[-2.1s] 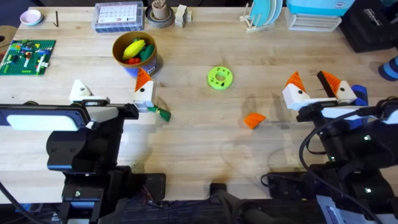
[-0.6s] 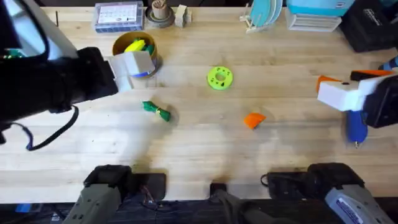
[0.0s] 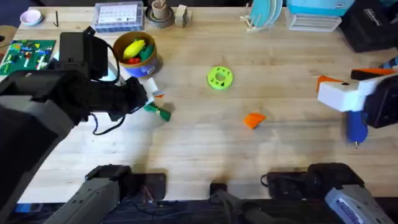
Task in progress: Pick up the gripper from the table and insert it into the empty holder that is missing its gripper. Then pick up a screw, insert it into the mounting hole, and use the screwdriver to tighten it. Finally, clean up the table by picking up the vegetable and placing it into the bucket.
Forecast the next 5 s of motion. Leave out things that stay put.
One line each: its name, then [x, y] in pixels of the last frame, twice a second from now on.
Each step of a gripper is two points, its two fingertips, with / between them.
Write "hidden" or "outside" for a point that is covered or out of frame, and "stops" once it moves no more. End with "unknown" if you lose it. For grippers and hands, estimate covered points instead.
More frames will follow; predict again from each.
left gripper: [148, 103]/[164, 95] [142, 103]/[159, 95] [150, 71]/[171, 58] [136, 39]/[167, 29] [139, 27]/[172, 18] [129, 27]/[176, 27] [115, 29]/[179, 41] [101, 30]/[182, 55] [122, 62]/[186, 81] [131, 74]/[188, 93] [132, 74]/[189, 94]
right gripper: [320, 77]/[351, 73] [320, 77]/[351, 73] [319, 78]/[351, 75] [314, 100]/[345, 97] [312, 110]/[342, 106] stops

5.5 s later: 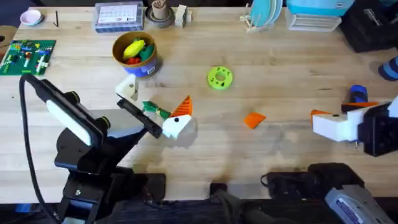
orange gripper fingertip piece: [254, 120] [254, 120] [254, 120] hidden hidden hidden [254, 120] [254, 118] [248, 107] [221, 100] [193, 94]
left gripper: [133, 75]/[190, 95] [153, 82]/[202, 116] [168, 90]/[209, 135] stops
right gripper: [312, 111]/[342, 107] [312, 110]/[342, 107] [311, 107]/[340, 103] [295, 104]/[320, 99] [273, 114]/[293, 106] [251, 124]/[267, 113] [249, 127]/[260, 116] [251, 121]/[257, 116] [247, 110]/[253, 106] [222, 100]/[228, 102] [196, 91]/[203, 97]

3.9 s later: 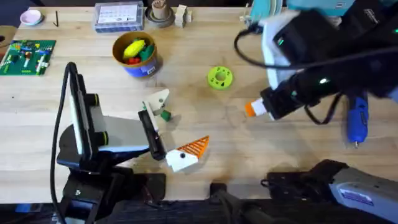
orange gripper fingertip piece: [254, 108] [226, 102] [199, 95] [182, 93] [179, 101] [177, 106] [175, 103] [173, 102] [170, 96] [166, 97] [164, 97]
left gripper: [168, 90]/[209, 135] [168, 89]/[209, 135] [167, 88]/[209, 134] [167, 88]/[209, 133] [167, 89]/[209, 131] [167, 90]/[208, 131] [165, 89]/[207, 127] [165, 89]/[207, 126] [163, 88]/[206, 124] [160, 87]/[205, 121] [158, 86]/[203, 118]
right gripper: [252, 111]/[258, 107] [227, 102]/[233, 102] [201, 93]/[208, 98] [187, 89]/[194, 97] [185, 97]/[192, 105] [183, 101]/[189, 110] [180, 97]/[186, 106] [178, 96]/[185, 106] [172, 89]/[179, 99] [167, 92]/[174, 102] [164, 92]/[171, 102]

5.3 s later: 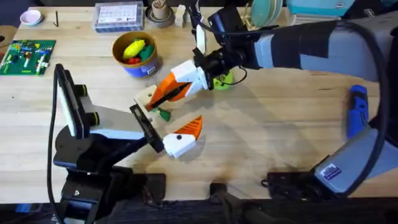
orange gripper fingertip piece: [162, 95] [162, 95] [162, 95] [165, 98] [172, 102] stops
left gripper: [155, 85]/[201, 114] [155, 85]/[201, 114] [155, 84]/[202, 116] [159, 86]/[204, 121] [180, 96]/[208, 131] [193, 101]/[210, 136] stops
right gripper: [161, 90]/[168, 101] [161, 90]/[168, 100] [161, 89]/[168, 100] [160, 90]/[170, 101] [159, 89]/[173, 101] [180, 76]/[196, 83] [199, 72]/[215, 74] [206, 78]/[222, 77] [214, 85]/[229, 79] [211, 89]/[226, 83] [209, 90]/[222, 83]

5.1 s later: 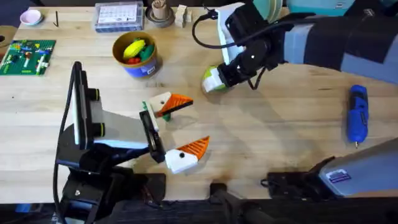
right gripper: [208, 90]/[221, 83] [208, 89]/[219, 83] [207, 88]/[216, 82] [209, 86]/[214, 82] [210, 86]/[214, 83] [212, 83]/[216, 80] [215, 78]/[218, 76] [217, 74]/[221, 72] [205, 45]/[209, 43] [171, 74]/[175, 72] [162, 90]/[166, 88]

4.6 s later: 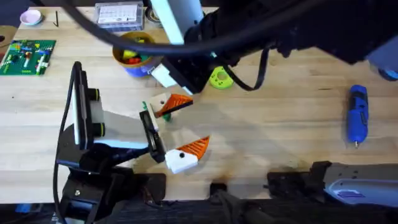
right gripper: [163, 83]/[167, 81] [162, 92]/[166, 90] [161, 101]/[165, 99] [161, 105]/[165, 102] [161, 103]/[165, 101] [162, 104]/[166, 102] [161, 103]/[164, 101] [160, 102]/[163, 100] [161, 103]/[165, 101] stops

